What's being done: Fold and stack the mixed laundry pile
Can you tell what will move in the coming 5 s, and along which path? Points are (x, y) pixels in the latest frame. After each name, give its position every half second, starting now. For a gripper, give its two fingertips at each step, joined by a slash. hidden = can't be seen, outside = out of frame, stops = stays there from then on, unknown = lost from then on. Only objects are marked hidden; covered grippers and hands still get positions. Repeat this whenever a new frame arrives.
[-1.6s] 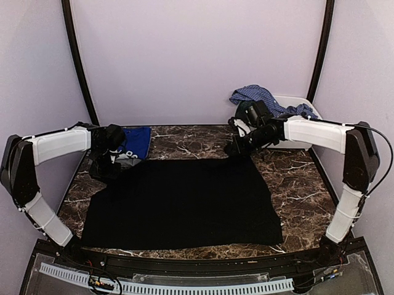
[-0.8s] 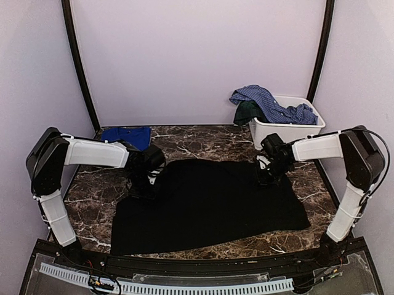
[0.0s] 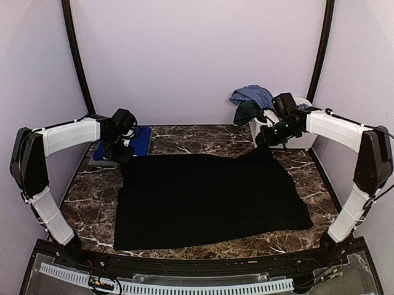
black garment: (208, 199) (208, 202) (208, 204) (209, 207) (210, 209) stops
robot's left gripper: (123, 161)/(123, 161) (112, 162)/(113, 162) (125, 177)/(126, 177) (124, 185)/(125, 186) (118, 199)/(118, 199) (118, 204)/(118, 204) (121, 199)/(124, 205) (129, 174)/(136, 183) (121, 158)/(135, 164) (135, 159)/(144, 158) (130, 160)/(137, 158)
robot's right gripper: (259, 142)/(260, 142) (271, 144)/(271, 144) (278, 148)/(279, 148) (284, 164)/(284, 164) (291, 172)/(291, 172) (288, 180)/(288, 180) (280, 185)/(280, 185) (265, 176)/(265, 176) (265, 185)/(278, 187) (256, 162)/(273, 163) (251, 170)/(267, 170)

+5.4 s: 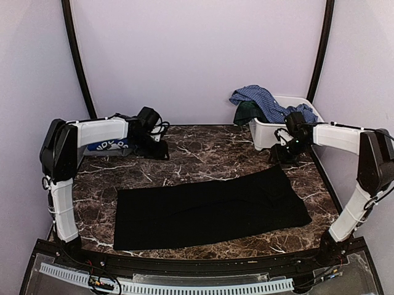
robot's left gripper: (158, 158)/(167, 158) (131, 176)/(143, 175) (110, 188)/(122, 184) (118, 192)/(122, 191) (113, 189)/(114, 189) (112, 189)/(122, 185) (114, 192)/(123, 187) (122, 192)/(125, 190) (118, 188)/(118, 188) (115, 172)/(127, 168) (152, 162)/(164, 161)
robot's right gripper: (269, 162)/(280, 162) (273, 169)/(282, 169) (279, 169)/(280, 169) (281, 168)/(281, 168) (286, 163)/(286, 163) (277, 164)/(284, 166) (277, 168)/(277, 168) (278, 168)/(278, 168) (284, 164)/(284, 164) (275, 147)/(287, 150) (245, 172)/(255, 169)

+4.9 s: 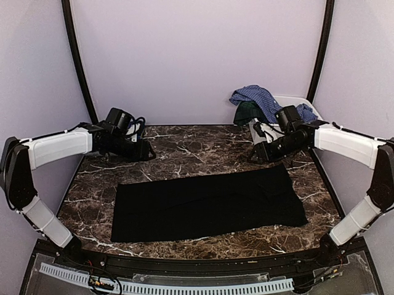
robot's left gripper: (143, 158)/(155, 156) (159, 167)/(171, 167) (168, 161)/(179, 162) (225, 160)/(233, 166) (249, 171)/(257, 176) (253, 180)/(262, 185) (262, 176)/(267, 180) (260, 178)/(267, 183) (263, 187)/(263, 188) (261, 182)/(261, 182) (258, 202)/(258, 202)
robot's right gripper: (248, 160)/(258, 159) (254, 185)/(261, 183) (271, 176)/(271, 176) (277, 187)/(277, 187) (283, 200)/(283, 200) (285, 206)/(285, 206) (285, 208)/(286, 208) (286, 210)/(286, 210) (287, 208)/(287, 208) (291, 207)/(291, 207) (294, 207)/(294, 207)

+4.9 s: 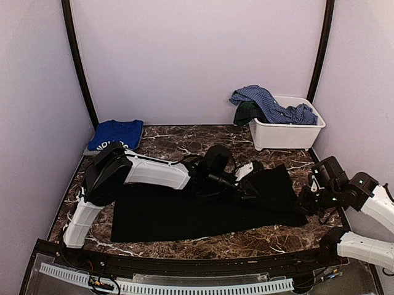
black garment: (208, 205) (208, 205) (208, 205) (208, 205) (208, 205) (208, 205) (197, 203) (172, 198) (163, 196) (163, 195) (167, 200)
robot's left gripper: (259, 197)/(259, 198) (252, 204)/(252, 205) (249, 202)/(249, 204) (241, 195)/(243, 197) (222, 185)/(230, 189) (192, 184)/(202, 184) (159, 201)/(167, 197) (128, 206)/(137, 202) (156, 196)/(164, 199) (164, 215)/(169, 218) (184, 217)/(189, 220)
robot's right gripper: (294, 207)/(294, 207) (294, 207)/(294, 207) (287, 201)/(287, 201) (285, 188)/(285, 188) (273, 181)/(283, 183) (266, 182)/(280, 186) (256, 198)/(270, 200) (215, 169)/(228, 167) (222, 154)/(232, 153) (228, 173)/(232, 172) (218, 152)/(221, 150)

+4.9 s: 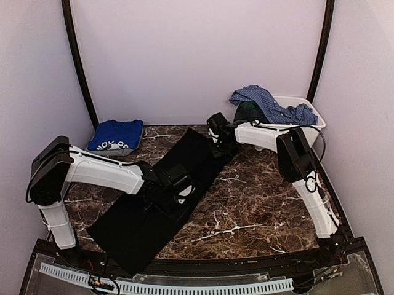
black garment: (165, 200) (178, 201) (182, 202) (190, 199) (198, 197) (198, 197) (198, 197) (198, 197) (198, 197) (198, 201) (199, 197)
robot's left gripper: (181, 218)/(186, 221) (204, 206)/(211, 209) (177, 214)/(184, 219) (189, 236)/(194, 240) (219, 226)/(226, 231) (192, 197)/(205, 201) (146, 240)/(155, 240) (149, 258)/(158, 258) (156, 259)/(164, 259) (160, 264)/(160, 264) (157, 245)/(157, 245)
robot's right gripper: (219, 153)/(222, 152) (216, 143)/(223, 140) (205, 155)/(211, 152) (209, 156)/(214, 153) (214, 147)/(219, 144) (210, 120)/(222, 117) (233, 220)/(243, 218) (234, 252)/(245, 250) (227, 258)/(236, 257) (232, 264)/(232, 264) (239, 249)/(239, 249)

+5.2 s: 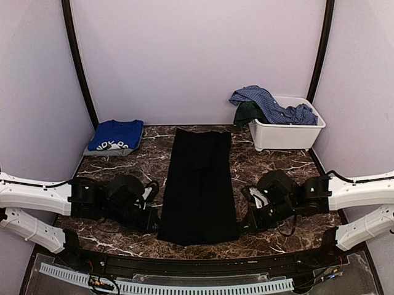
black garment: (200, 189) (200, 181) (200, 175) (200, 173) (200, 173) (200, 173) (200, 173) (200, 173) (200, 173) (200, 174) (201, 179)
robot's left gripper: (164, 228)/(164, 228) (170, 192)/(171, 192) (170, 177)/(170, 177) (173, 174)/(174, 174) (157, 159)/(166, 156) (181, 187)/(186, 186) (180, 169)/(185, 168) (163, 164)/(171, 161) (156, 211)/(165, 209) (162, 212)/(169, 211) (165, 223)/(165, 223)
robot's right gripper: (239, 229)/(239, 229) (235, 195)/(235, 195) (229, 176)/(229, 176) (227, 171)/(230, 171) (231, 153)/(240, 154) (209, 194)/(216, 194) (207, 171)/(213, 172) (218, 168)/(225, 168) (233, 213)/(240, 213) (229, 212)/(234, 213) (238, 223)/(239, 224)

